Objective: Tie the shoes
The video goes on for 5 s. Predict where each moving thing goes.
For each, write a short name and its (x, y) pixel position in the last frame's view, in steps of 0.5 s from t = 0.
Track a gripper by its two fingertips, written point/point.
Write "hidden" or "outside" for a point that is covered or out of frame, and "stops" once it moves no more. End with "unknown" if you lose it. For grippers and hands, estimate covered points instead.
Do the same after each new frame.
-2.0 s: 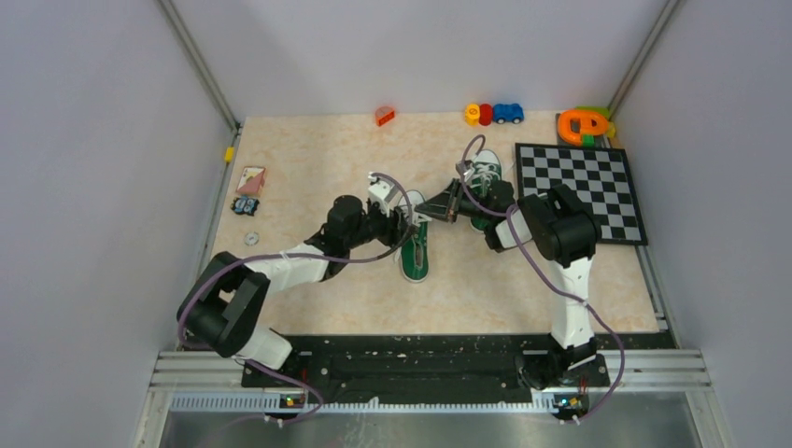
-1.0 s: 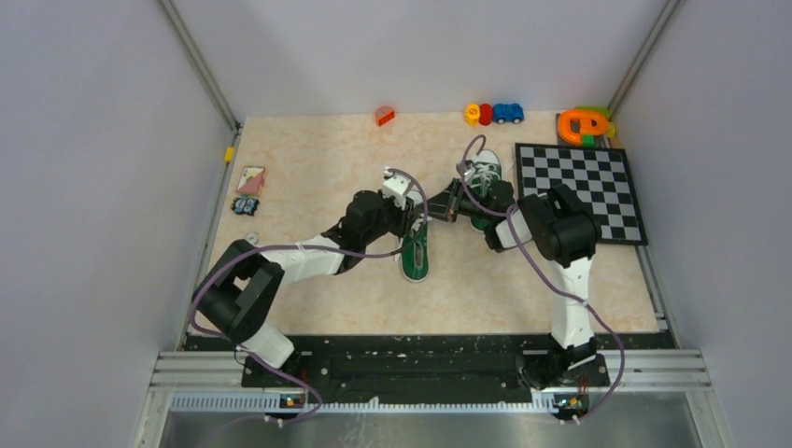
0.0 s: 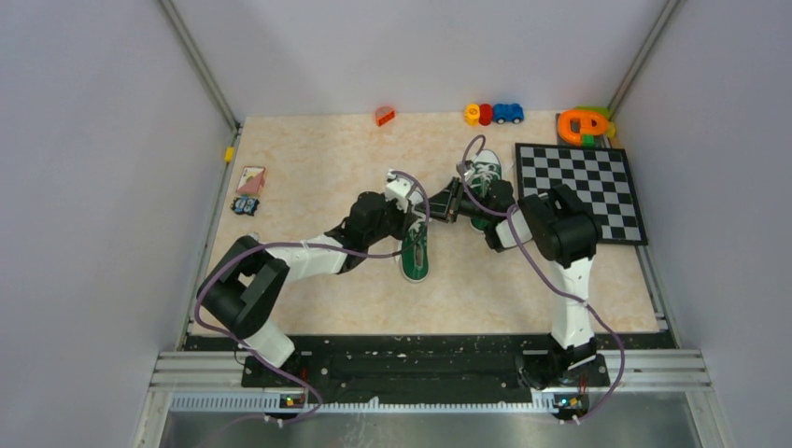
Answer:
robot's left gripper: (417, 216)/(417, 216) (420, 214)/(420, 214) (420, 214)/(420, 214) (393, 200)/(405, 207) (395, 214)/(402, 225) (405, 205)/(408, 216) (411, 210)/(411, 210) (413, 214)/(413, 214) (412, 217)/(412, 217) (417, 224)/(417, 224) (427, 223)/(427, 223)

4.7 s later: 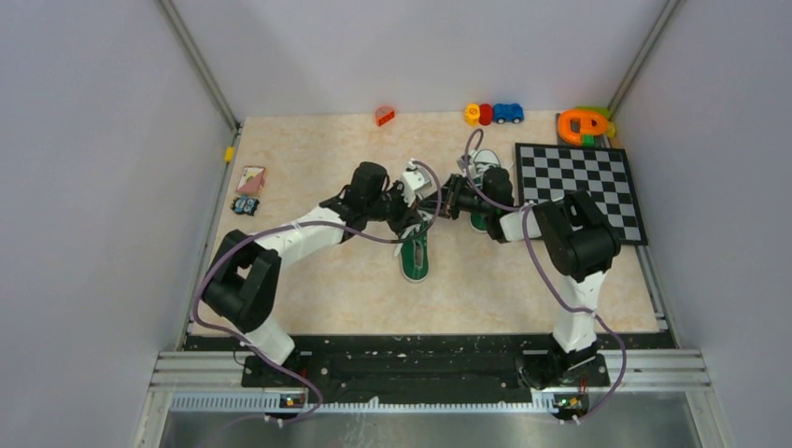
robot's left gripper: (422, 220)/(422, 220) (425, 223)/(425, 223) (424, 217)/(424, 217) (417, 215)/(417, 215) (418, 213)/(418, 213) (413, 211)/(413, 211) (407, 214)/(407, 214) (400, 219)/(400, 219) (403, 219)/(403, 219) (404, 223)/(404, 223) (400, 216)/(400, 216)
robot's right gripper: (417, 205)/(417, 205) (415, 205)/(415, 205) (415, 202)/(415, 202) (415, 203)/(415, 203) (414, 204)/(414, 204) (415, 203)/(415, 203) (411, 201)/(411, 201) (413, 214)/(413, 214) (410, 225)/(410, 225) (404, 227)/(404, 227) (401, 215)/(401, 215)

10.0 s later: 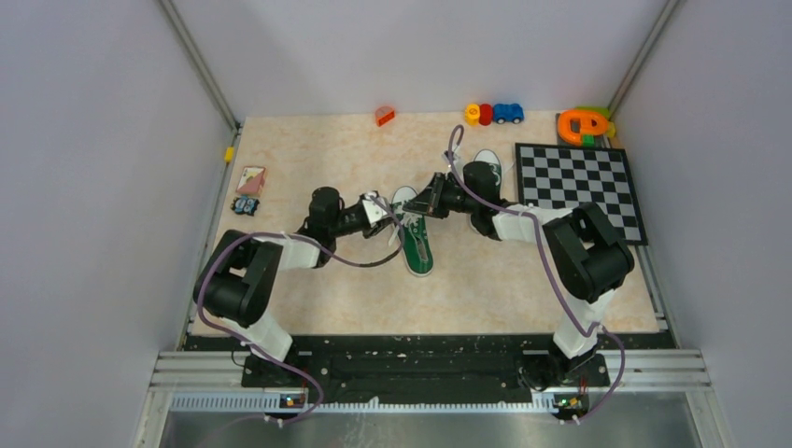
robot's left gripper: (394, 206)/(398, 217) (396, 209)/(398, 215) (398, 209)/(399, 212) (404, 218)/(404, 218) (408, 219)/(408, 219) (417, 220)/(417, 220) (418, 212)/(418, 212) (413, 210)/(413, 210) (410, 210)/(410, 210) (416, 217)/(416, 217) (420, 211)/(420, 211)

